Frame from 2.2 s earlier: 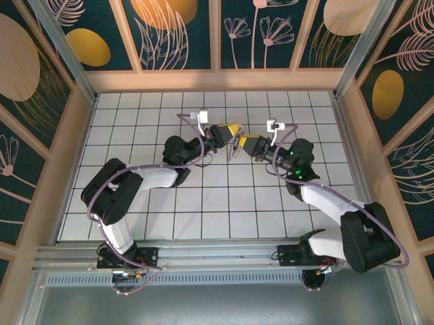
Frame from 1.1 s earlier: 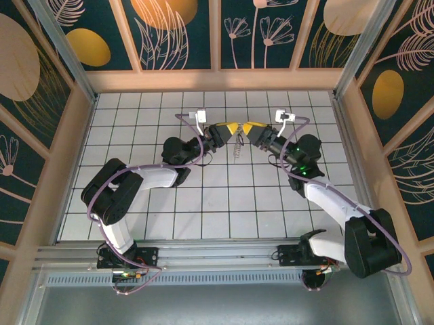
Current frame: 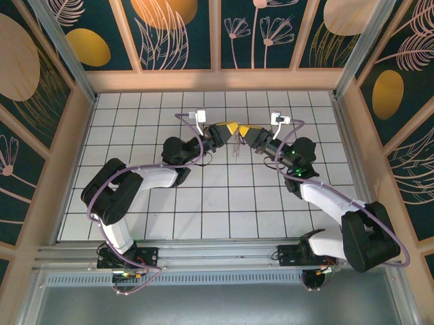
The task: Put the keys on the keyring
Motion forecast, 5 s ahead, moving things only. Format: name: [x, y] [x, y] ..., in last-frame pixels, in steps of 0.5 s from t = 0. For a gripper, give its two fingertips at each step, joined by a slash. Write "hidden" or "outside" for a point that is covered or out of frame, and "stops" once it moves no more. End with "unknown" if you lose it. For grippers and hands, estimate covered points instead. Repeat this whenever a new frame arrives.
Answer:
metal keyring holder with small rings: [237, 143] [236, 143] [234, 142] [233, 136] [232, 126] [234, 128] [232, 133] [228, 131] [225, 129] [226, 131] [230, 134]
key with black tag: [241, 137] [241, 137] [240, 137] [238, 132] [238, 122] [237, 119] [234, 122] stops
robot's left gripper: [237, 124]/[237, 124] [237, 124]/[237, 124] [236, 123]/[236, 123] [218, 107]/[221, 109] [214, 100]/[222, 104] [222, 110]/[227, 112] [226, 113]/[229, 113] [227, 112]/[229, 112] [227, 111]/[229, 112] [227, 114]/[228, 114] [229, 115]/[229, 115]
robot's right gripper: [242, 127]/[242, 127] [241, 127]/[242, 127] [241, 126]/[241, 126] [240, 121]/[240, 121] [239, 111]/[239, 111] [237, 111]/[237, 111] [235, 112]/[235, 112] stops

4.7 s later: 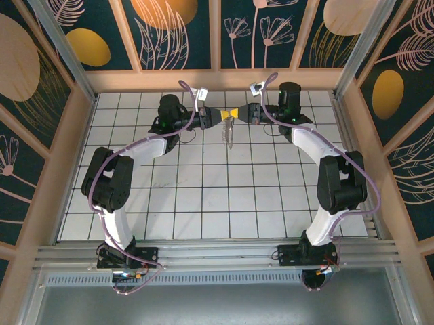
key with black tag: [232, 122] [234, 126] [233, 123] [237, 127] [237, 129] [235, 129] [234, 131] [230, 131] [236, 128] [237, 126] [238, 125]
robot's right gripper: [231, 113]/[231, 113] [242, 114]/[243, 113] [247, 126]/[249, 125] [241, 126]/[243, 124] [239, 127]/[239, 126] [239, 128]/[239, 128] [239, 132]/[239, 132] [232, 133]/[232, 133] [243, 137]/[245, 136] [256, 119]/[258, 119] [247, 107]/[249, 107]

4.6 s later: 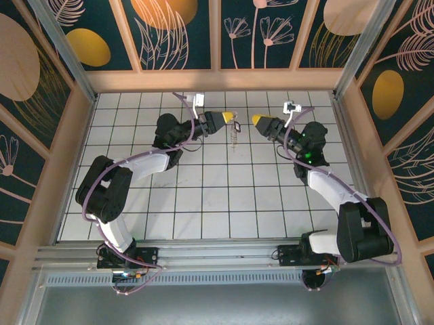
metal keyring holder with small rings: [235, 132] [234, 132] [234, 131] [233, 132] [233, 132] [233, 131] [233, 132] [233, 132] [233, 131] [235, 129] [234, 123]
key with black tag: [237, 126] [238, 125] [238, 124] [238, 123] [237, 124] [237, 124] [237, 123] [237, 123] [239, 124] [242, 126] [243, 117]
robot's left gripper: [232, 114]/[232, 114] [232, 112]/[232, 112] [232, 112]/[232, 112] [232, 112]/[232, 112] [232, 112]/[232, 112] [232, 112]/[232, 112] [232, 112]/[232, 112] [232, 112]/[232, 112] [232, 112]/[232, 112] [230, 112]/[232, 112] [223, 96]/[228, 98]
robot's right gripper: [254, 117]/[257, 116] [246, 106]/[248, 106] [241, 108]/[242, 107] [240, 108]/[240, 108] [240, 113]/[240, 112] [243, 115]/[243, 114] [242, 114]/[243, 113] [238, 113]/[239, 112] [237, 111]/[237, 111] [243, 111]/[243, 111] [244, 100]/[244, 100]

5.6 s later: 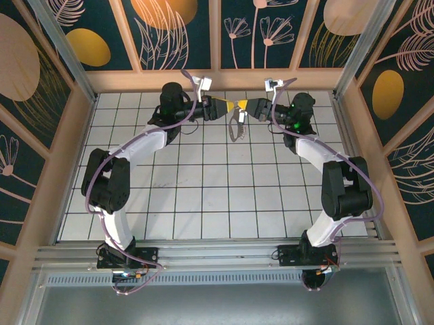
metal keyring holder with small rings: [237, 124] [236, 124] [229, 123] [229, 125] [231, 125] [235, 128] [229, 129] [235, 131] stops
key with black tag: [241, 116] [240, 117] [238, 118] [237, 118] [238, 118] [239, 121] [237, 119] [239, 123] [243, 123] stops
robot's left gripper: [228, 103]/[233, 105] [230, 102]/[233, 104] [231, 102]/[233, 103] [231, 105]/[232, 105] [232, 104]/[232, 104] [233, 111]/[233, 111] [230, 108]/[230, 108] [233, 111]/[233, 111] [237, 112]/[237, 112] stops
robot's right gripper: [240, 102]/[240, 102] [237, 103]/[237, 103] [235, 104]/[235, 104] [235, 105]/[235, 105] [235, 105]/[235, 105] [237, 104]/[238, 104] [251, 118]/[252, 116] [247, 124]/[249, 120] [246, 123]/[247, 119] [243, 124]/[244, 120] [244, 123]/[244, 123]

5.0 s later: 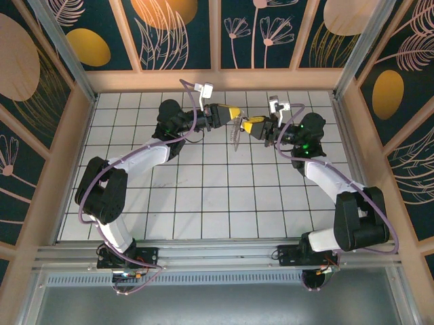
metal keyring holder with small rings: [237, 131] [232, 131] [231, 128] [229, 130] [223, 126] [229, 128] [234, 130] [236, 130] [237, 128] [238, 125] [243, 119]
key with black tag: [243, 125] [237, 127] [236, 125] [235, 124] [231, 124] [235, 124] [237, 123] [238, 122] [240, 121] [243, 118] [248, 113]
robot's left gripper: [239, 111]/[239, 111] [239, 109]/[239, 109] [238, 109]/[238, 109] [234, 110]/[234, 110] [234, 109]/[234, 109] [234, 108]/[234, 108] [234, 108]/[234, 108] [234, 108]/[234, 108] [234, 108]/[234, 108] [234, 107]/[234, 107] [227, 99]/[232, 102]
robot's right gripper: [244, 123]/[244, 123] [238, 126]/[238, 126] [238, 124]/[238, 124] [237, 121]/[237, 121] [231, 123]/[231, 123] [242, 128]/[244, 126] [251, 117]/[253, 115] [244, 111]/[246, 110] [240, 109]/[241, 108] [239, 108]/[239, 108] [250, 98]/[250, 98]

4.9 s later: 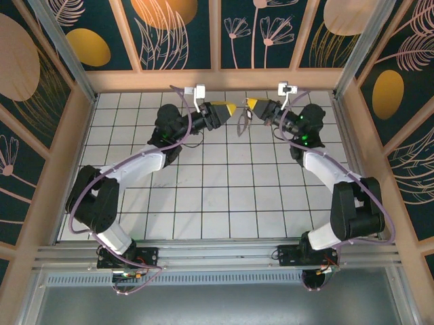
metal keyring holder with small rings: [243, 119] [240, 118] [237, 117] [234, 118] [230, 120] [232, 120] [233, 119] [233, 120] [230, 123] stops
key with black tag: [249, 113] [244, 111] [240, 109] [238, 111] [237, 111] [237, 111] [237, 111] [237, 111] [236, 114] [234, 118] [236, 119]
robot's left gripper: [230, 104]/[234, 106] [222, 93]/[230, 96] [228, 99]/[233, 102] [230, 100]/[233, 101] [232, 100]/[234, 101] [233, 98]/[234, 98] [232, 101]/[234, 101] [233, 100]/[233, 100] [232, 105]/[232, 105] [228, 105]/[228, 105] [232, 108]/[232, 108]
robot's right gripper: [250, 100]/[250, 100] [244, 94]/[244, 94] [238, 97]/[238, 97] [236, 98]/[236, 98] [235, 98]/[235, 98] [235, 100]/[235, 100] [236, 99]/[236, 99] [236, 99]/[236, 99] [242, 101]/[242, 101] [250, 112]/[252, 111] [244, 111]/[245, 110]

